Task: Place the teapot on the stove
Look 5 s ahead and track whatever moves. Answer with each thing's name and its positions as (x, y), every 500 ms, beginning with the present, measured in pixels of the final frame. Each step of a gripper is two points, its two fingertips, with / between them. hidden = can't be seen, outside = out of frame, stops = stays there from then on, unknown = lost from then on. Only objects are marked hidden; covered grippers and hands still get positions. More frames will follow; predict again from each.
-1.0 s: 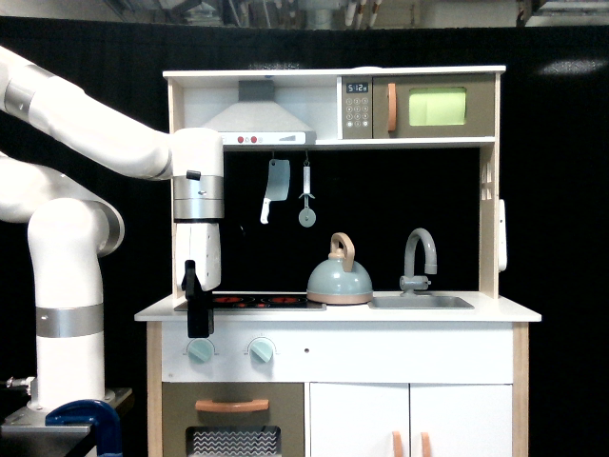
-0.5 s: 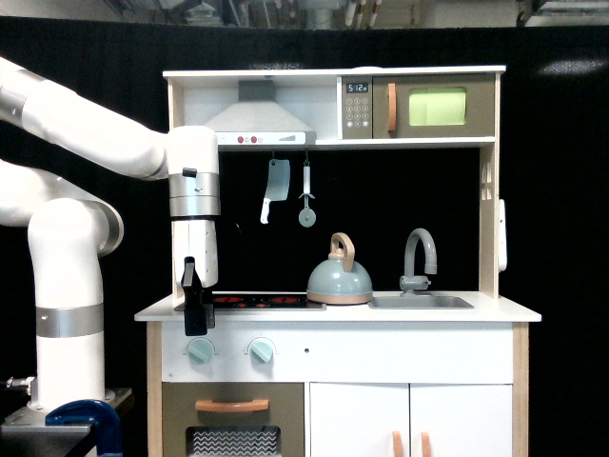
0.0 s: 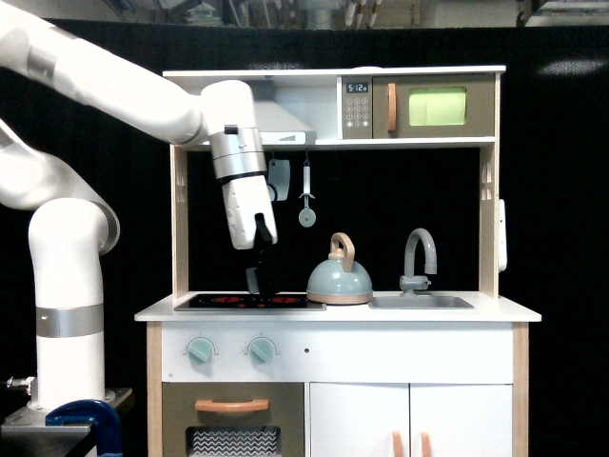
blue toy teapot: (340, 276) (340, 276) (340, 276) (340, 276) (340, 276) (340, 276) (340, 276) (340, 276) (344, 275) (338, 276) (291, 269)
robot gripper: (254, 292)/(268, 298) (313, 282)/(346, 283) (322, 273)/(356, 272) (329, 267)/(372, 271) (334, 265)/(367, 268) (330, 261)/(371, 265) (332, 258)/(367, 261) (334, 254)/(364, 257) (343, 260)/(351, 262) (340, 260)/(348, 262) (293, 253)/(302, 255)

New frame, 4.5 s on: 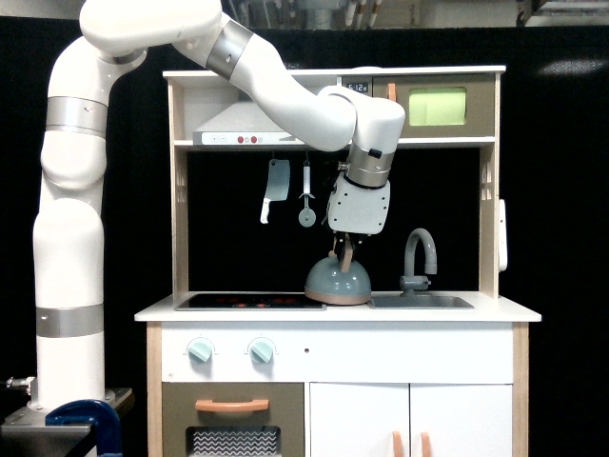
blue toy teapot: (338, 276) (291, 269) (245, 262) (228, 268) (226, 274) stops
robot gripper: (340, 260)/(348, 262) (293, 253)/(302, 255) (245, 247)/(255, 248) (226, 252)/(237, 253) (224, 260)/(233, 261) (212, 262)/(241, 263) (216, 234)/(245, 236) (260, 214)/(290, 218) (268, 215)/(298, 219) (276, 215)/(307, 219) (284, 216)/(315, 220)

